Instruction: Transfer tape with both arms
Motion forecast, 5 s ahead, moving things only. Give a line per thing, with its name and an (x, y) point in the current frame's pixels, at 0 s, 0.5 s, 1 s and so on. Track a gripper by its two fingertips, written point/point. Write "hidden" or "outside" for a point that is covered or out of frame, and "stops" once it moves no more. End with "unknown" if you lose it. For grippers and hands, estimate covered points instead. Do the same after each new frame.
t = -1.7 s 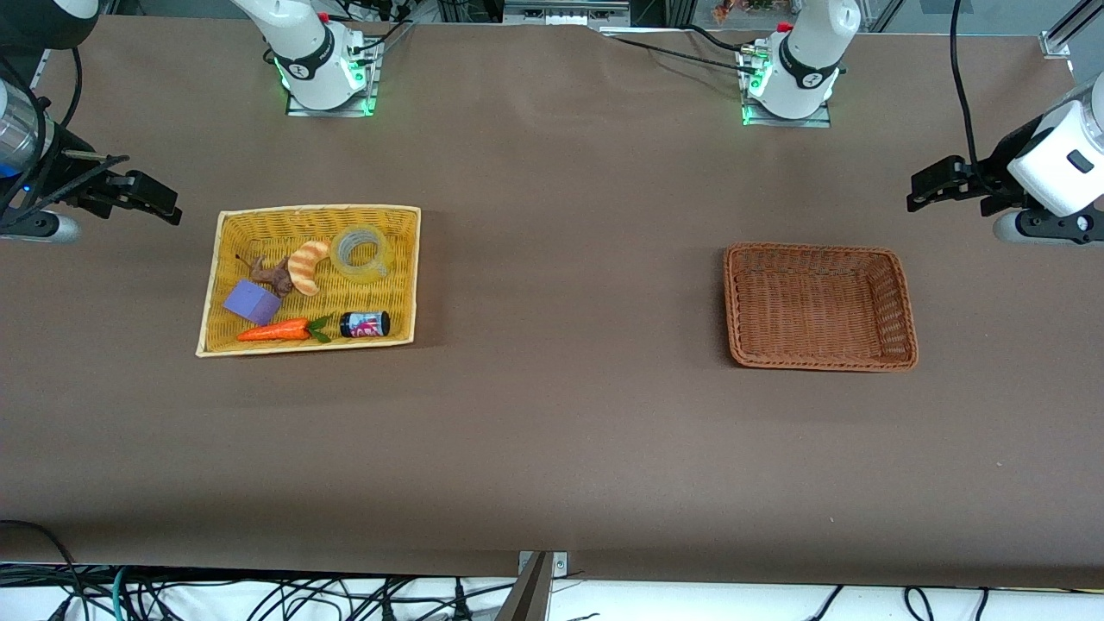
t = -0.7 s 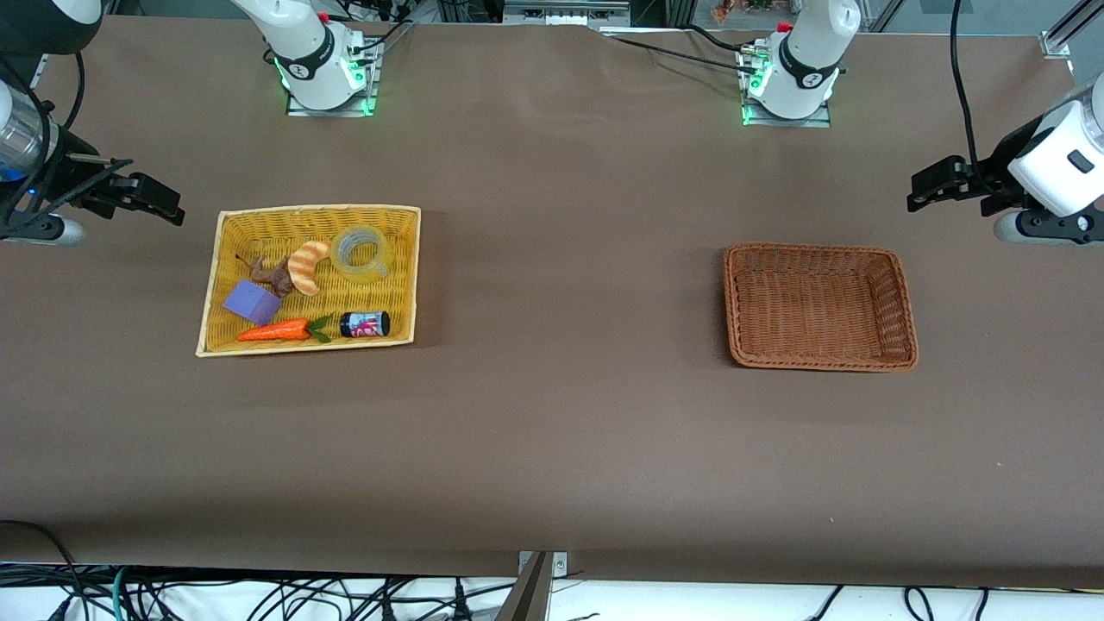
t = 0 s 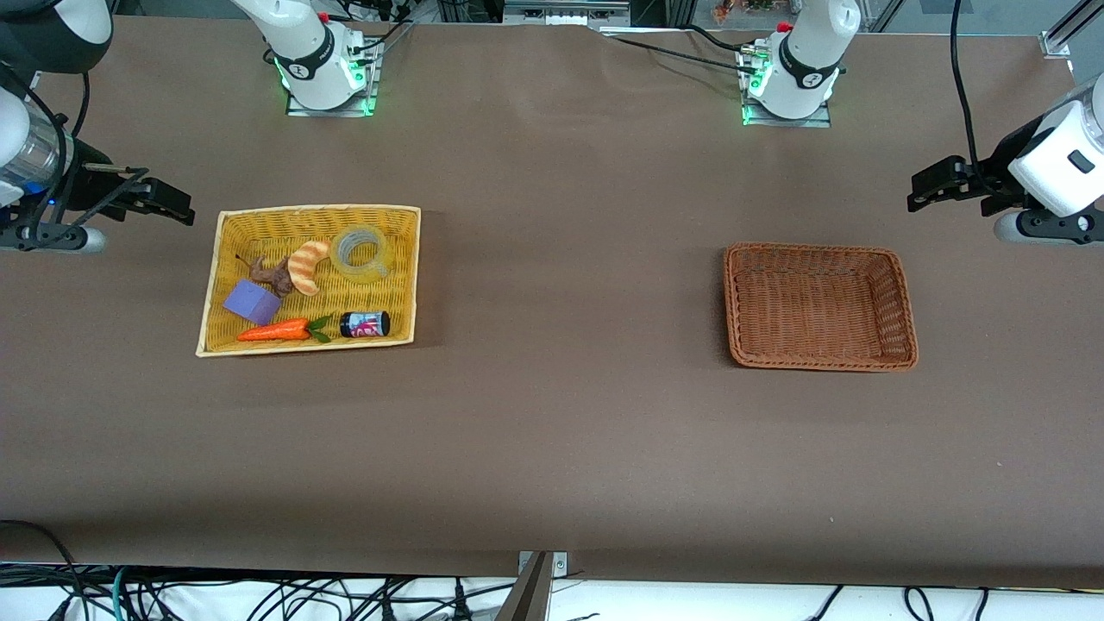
yellowish tape roll: (361, 252) (361, 252) (361, 252) (361, 252) (361, 252) (362, 257) (363, 262) (408, 261) (483, 256) (555, 262) (621, 282)
robot's left gripper: (912, 204)/(980, 208) (912, 204)/(980, 208) (912, 204)/(980, 208) (912, 204)/(979, 209) (912, 207)/(980, 211) (913, 207)/(981, 211) (912, 207)/(980, 211) (913, 207)/(981, 211) (913, 207)/(981, 212) (908, 226)/(975, 229) (866, 269)/(926, 273)
robot's right gripper: (127, 215)/(189, 219) (132, 219)/(194, 220) (139, 218)/(201, 218) (260, 239)/(317, 226) (315, 273)/(357, 249) (328, 279)/(366, 254) (339, 282)/(356, 271) (329, 277)/(338, 272) (387, 258)/(399, 254) (548, 274)/(559, 273) (590, 279)/(611, 277)

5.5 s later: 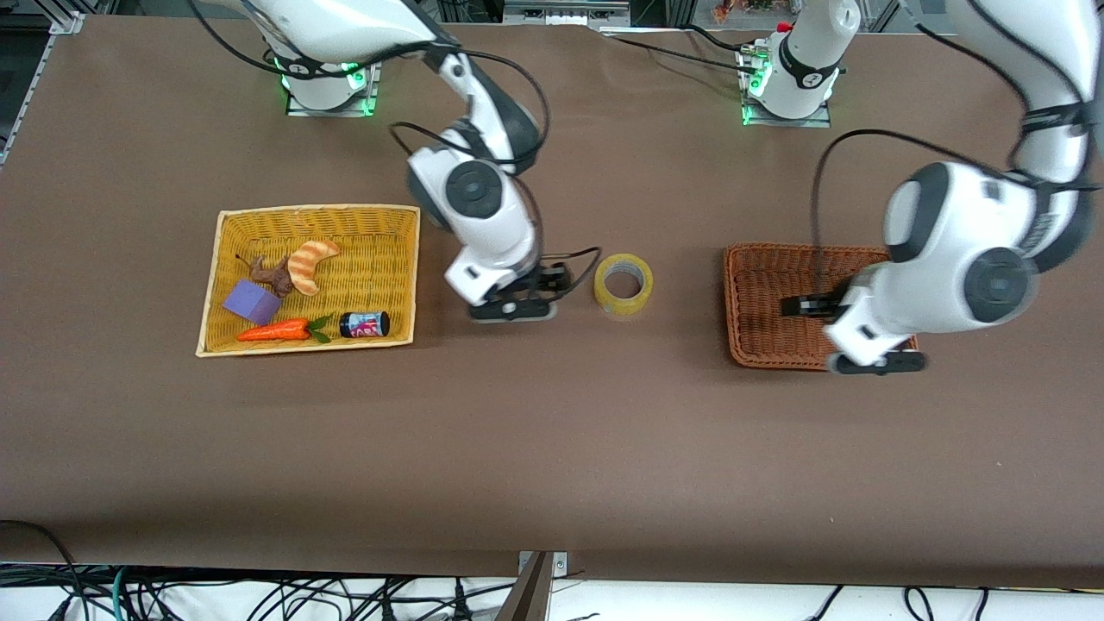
yellowish tape roll: (623, 283) (623, 283) (623, 283) (623, 283) (623, 283) (623, 283) (626, 291) (715, 290) (814, 288) (809, 296) (801, 295)
robot's left gripper: (787, 308)/(840, 307) (666, 300)/(713, 292) (629, 294)/(673, 288) (621, 278)/(665, 273) (623, 279)/(666, 274) (629, 287)/(656, 281) (641, 288)/(651, 286) (741, 286)/(754, 286) (834, 293)/(847, 296) (824, 302)/(835, 305) (814, 305)/(825, 308)
robot's right gripper: (507, 297)/(556, 295) (340, 302)/(396, 297) (209, 304)/(274, 298) (133, 242)/(196, 241) (109, 209)/(176, 209) (96, 219)/(163, 220) stops

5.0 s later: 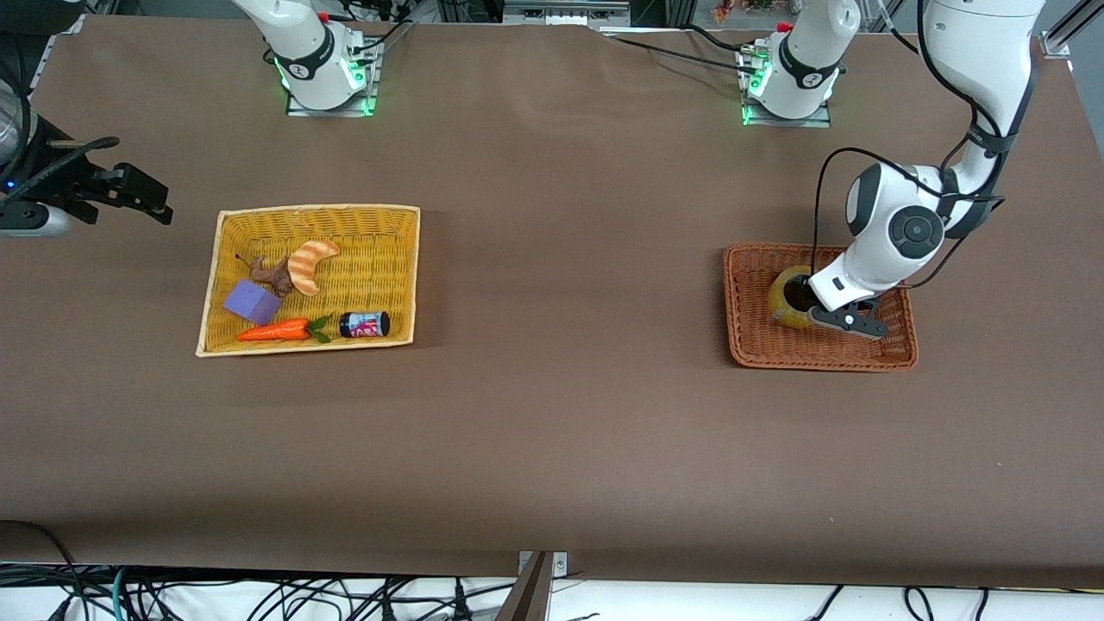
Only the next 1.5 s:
robot's left gripper: (814, 305)/(825, 308) (825, 297)/(868, 307) (891, 271)/(955, 283) (931, 212)/(1003, 224)

